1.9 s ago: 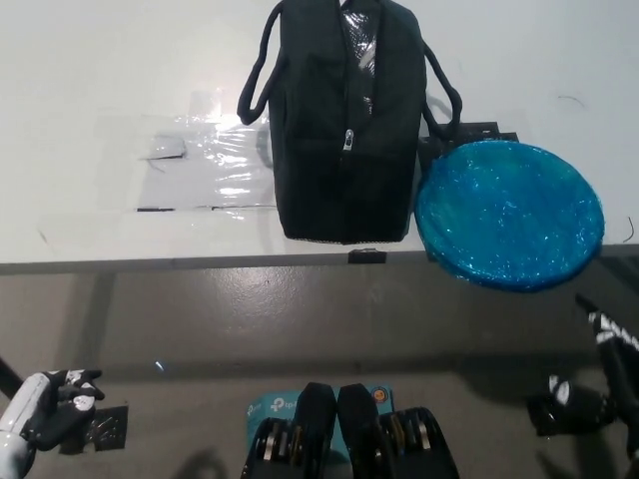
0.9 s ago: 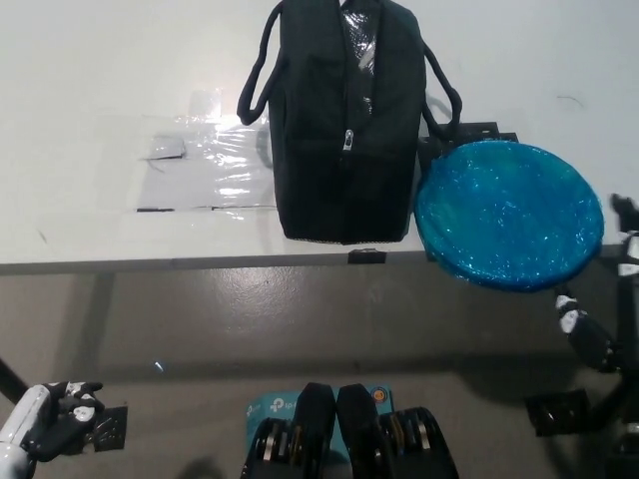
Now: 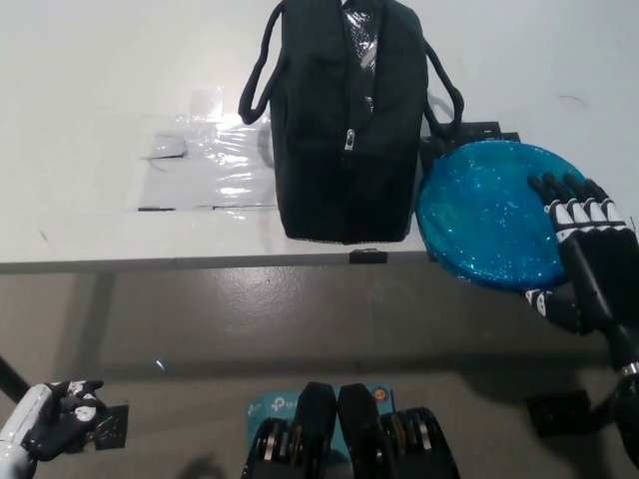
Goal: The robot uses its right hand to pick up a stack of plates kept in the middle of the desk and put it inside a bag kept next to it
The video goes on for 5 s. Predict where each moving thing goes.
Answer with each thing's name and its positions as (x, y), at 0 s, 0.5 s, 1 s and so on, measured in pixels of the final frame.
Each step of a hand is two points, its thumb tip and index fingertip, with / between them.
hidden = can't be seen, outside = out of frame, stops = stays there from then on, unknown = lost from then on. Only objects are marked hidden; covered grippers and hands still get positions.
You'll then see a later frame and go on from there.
blue wrapped stack of plates: (510, 216) (510, 216) (510, 207) (505, 199) (500, 194) (498, 196) (503, 187) (536, 160) (594, 137) (621, 120) hidden
left hand: (105, 408)/(103, 383) (106, 404)/(104, 381) (105, 400)/(103, 377) (103, 392)/(102, 370) (99, 389)/(100, 368) (101, 392)/(100, 369) (104, 396)/(100, 369) (107, 400)/(104, 374) (108, 405)/(105, 379) (108, 414)/(104, 388) (105, 423)/(100, 394)
right hand: (517, 289)/(530, 179) (506, 318)/(511, 211) (502, 289)/(509, 185) (497, 292)/(497, 201) (498, 272)/(486, 210) (500, 266)/(481, 213) (499, 245)/(493, 196) (528, 205)/(548, 168) (591, 166)/(611, 139) (637, 128)/(637, 104) outside

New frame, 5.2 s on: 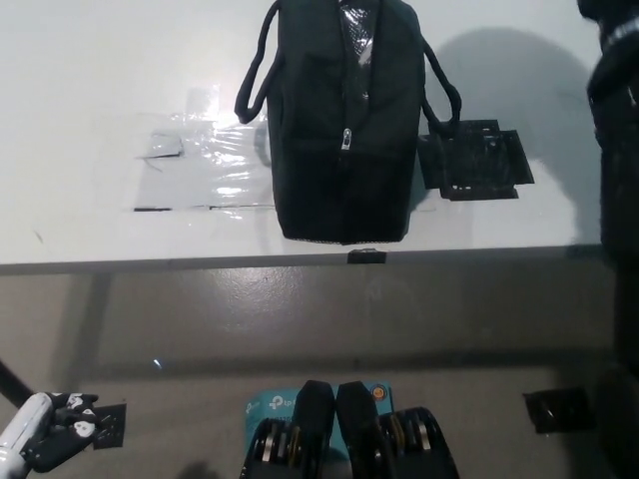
blue wrapped stack of plates: hidden (349, 2) (379, 22) (377, 38) (372, 56) (386, 51) (368, 32) (363, 56) (379, 62) (365, 62) (354, 63)
left hand: (104, 427)/(98, 397) (103, 430)/(98, 402) (101, 440)/(94, 412) (101, 441)/(94, 414) (101, 444)/(94, 416) (103, 451)/(98, 424) (107, 455)/(101, 428) (110, 461)/(103, 433) (112, 466)/(105, 439) (118, 469)/(110, 445) (120, 471)/(113, 449)
right hand: outside (424, 0)/(449, 0) (413, 0)/(454, 0) (407, 9)/(448, 0) (395, 19)/(438, 0) (386, 20)/(431, 0) (340, 4)/(383, 0) (343, 23)/(384, 2) (359, 52)/(400, 15) (344, 92)/(390, 35) (384, 0)/(439, 0)

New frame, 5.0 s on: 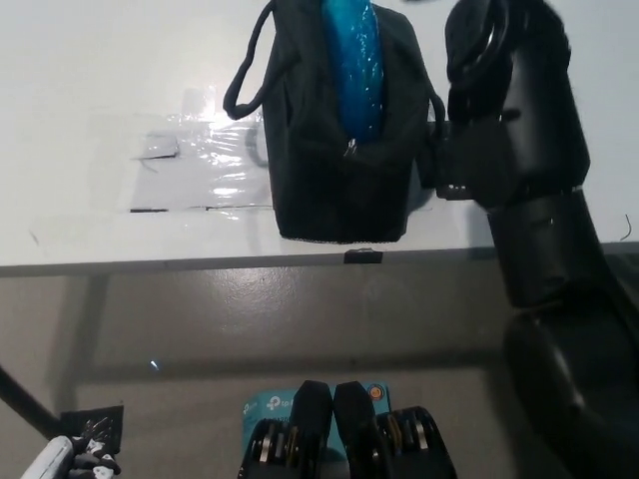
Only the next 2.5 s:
left hand: (120, 471)/(113, 449) (122, 474)/(121, 455) (123, 474)/(123, 455) (121, 472)/(115, 453) (116, 468)/(108, 443) (104, 458)/(99, 433)
right hand: (384, 0)/(439, 0) outside (505, 210)/(542, 145) (535, 353)/(562, 300) (538, 424)/(561, 379) (562, 404)/(586, 367)

